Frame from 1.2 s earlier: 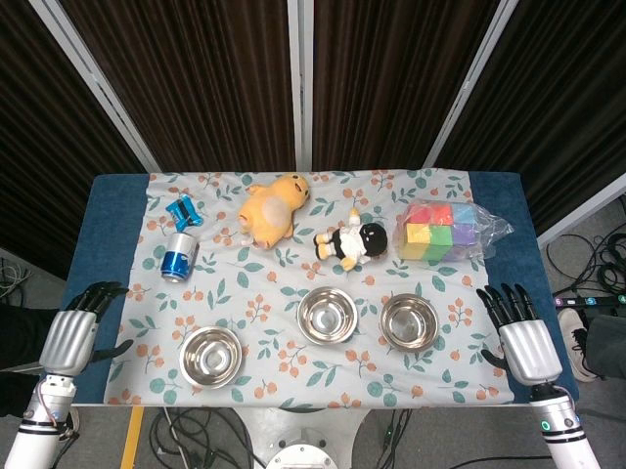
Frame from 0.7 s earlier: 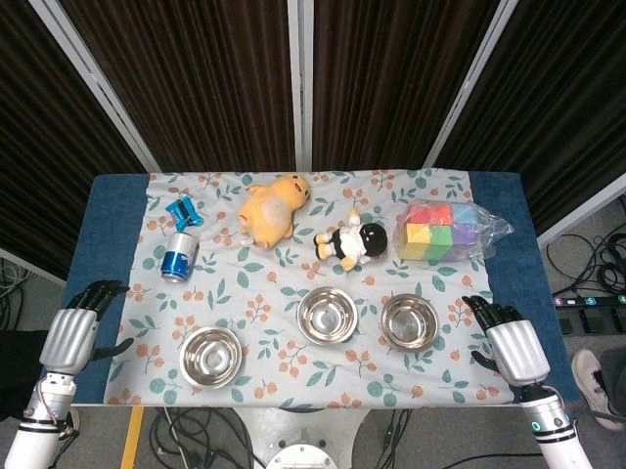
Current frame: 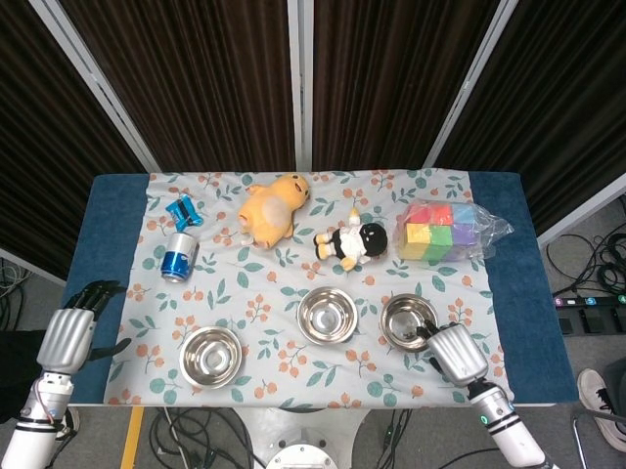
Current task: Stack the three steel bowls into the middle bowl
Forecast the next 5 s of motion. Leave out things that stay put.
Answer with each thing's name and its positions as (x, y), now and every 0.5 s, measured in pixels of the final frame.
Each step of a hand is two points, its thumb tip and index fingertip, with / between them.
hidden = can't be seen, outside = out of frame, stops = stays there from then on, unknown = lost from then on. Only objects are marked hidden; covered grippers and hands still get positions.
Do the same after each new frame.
steel bowl: (409, 322) (409, 324) (424, 322) (400, 314) (364, 311) (335, 312) (325, 313) stops
left robot hand: (130, 339)/(126, 288) (128, 338)/(124, 287) (127, 337)/(123, 286) (122, 334)/(117, 283) (111, 330)/(104, 279) (99, 327)/(91, 276) (101, 328)/(94, 277) (138, 348)/(148, 302) (164, 372)/(184, 332) (175, 393)/(196, 359) (188, 397)/(210, 370)
right robot hand: (430, 360)/(418, 330) (414, 354)/(403, 328) (410, 348)/(410, 321) (383, 342)/(383, 316) (347, 339)/(344, 315) (325, 345)/(311, 318) (332, 348)/(301, 315) (359, 321)/(336, 277) (378, 302)/(361, 252) (386, 302)/(371, 252) (392, 303)/(378, 252)

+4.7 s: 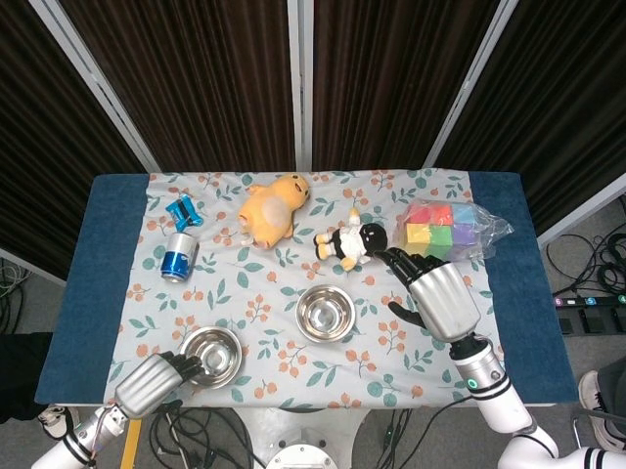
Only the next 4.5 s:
steel bowl: (210, 357) (210, 357) (210, 357) (214, 354) (224, 353) (272, 327) (311, 317) (325, 315) stops
left robot hand: (182, 402)/(203, 370) (192, 394)/(214, 369) (198, 388)/(217, 368) (202, 385)/(221, 366) (211, 381)/(228, 363) (259, 356)/(276, 336) (301, 345)/(318, 325) (308, 329)/(324, 310) (247, 316)/(260, 287) (169, 320)/(178, 275)
right robot hand: (389, 304)/(375, 253) (394, 302)/(380, 251) (396, 298)/(383, 247) (401, 295)/(388, 244) (411, 286)/(402, 234) (425, 279)/(421, 222) (446, 269)/(450, 209) (458, 266)/(465, 206) (461, 287)/(462, 231) (462, 316)/(455, 263)

